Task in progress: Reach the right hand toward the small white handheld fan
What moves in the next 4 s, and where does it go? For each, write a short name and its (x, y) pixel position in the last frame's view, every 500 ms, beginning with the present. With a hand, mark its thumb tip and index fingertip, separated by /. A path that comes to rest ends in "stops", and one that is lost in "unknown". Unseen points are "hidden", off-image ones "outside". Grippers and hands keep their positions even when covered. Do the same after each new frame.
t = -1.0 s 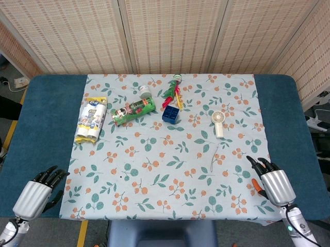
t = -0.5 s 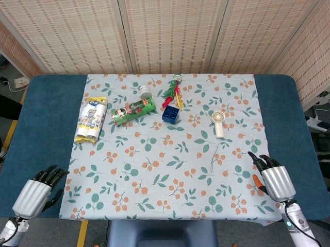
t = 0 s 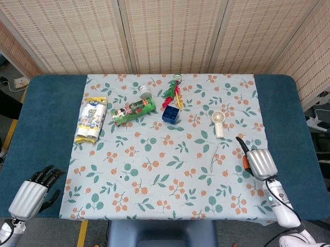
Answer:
right robot hand: (244, 156)/(237, 137) (227, 146)/(222, 129) (226, 142)/(223, 125) (225, 140)/(222, 123) (224, 140)/(221, 123) (223, 140)/(220, 123) (223, 140)/(220, 124) (224, 140)/(221, 124) (226, 140)/(221, 124)

